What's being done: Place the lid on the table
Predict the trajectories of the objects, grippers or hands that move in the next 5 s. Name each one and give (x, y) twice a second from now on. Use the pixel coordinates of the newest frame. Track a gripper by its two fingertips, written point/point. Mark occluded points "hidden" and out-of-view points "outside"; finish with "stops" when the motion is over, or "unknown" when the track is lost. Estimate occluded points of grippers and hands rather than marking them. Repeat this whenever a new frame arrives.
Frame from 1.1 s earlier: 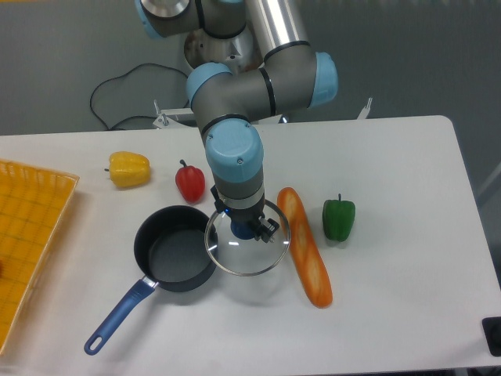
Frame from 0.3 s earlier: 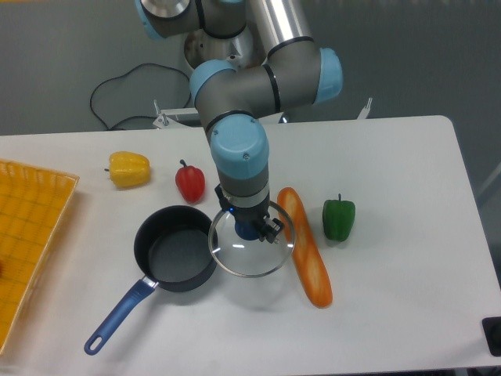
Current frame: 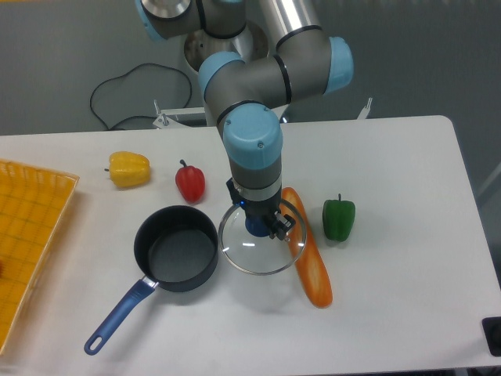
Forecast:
glass lid with blue knob: (262, 237) (278, 235) (308, 230) (337, 222) (358, 216) (379, 207) (391, 200) (396, 200) (399, 199) (400, 203) (399, 207)
gripper: (274, 233)/(255, 216) (286, 234)/(268, 215) (319, 229)/(303, 210) (348, 224)/(333, 203) (368, 219)/(355, 198) (389, 211)/(376, 190) (407, 199)/(396, 178) (407, 203)/(396, 183) (411, 202)/(400, 181) (411, 206)/(400, 186) (410, 211)/(400, 191)

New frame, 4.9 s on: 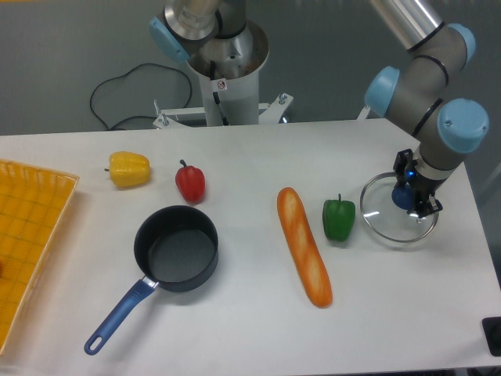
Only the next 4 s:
gripper: (410, 211)/(400, 190) (408, 214)/(397, 193) (407, 216)/(396, 195) (405, 216)/(395, 195) (405, 217)/(394, 195) (404, 218)/(392, 195) (403, 218)/(392, 194) (405, 220)/(391, 191) (411, 222)/(393, 187)

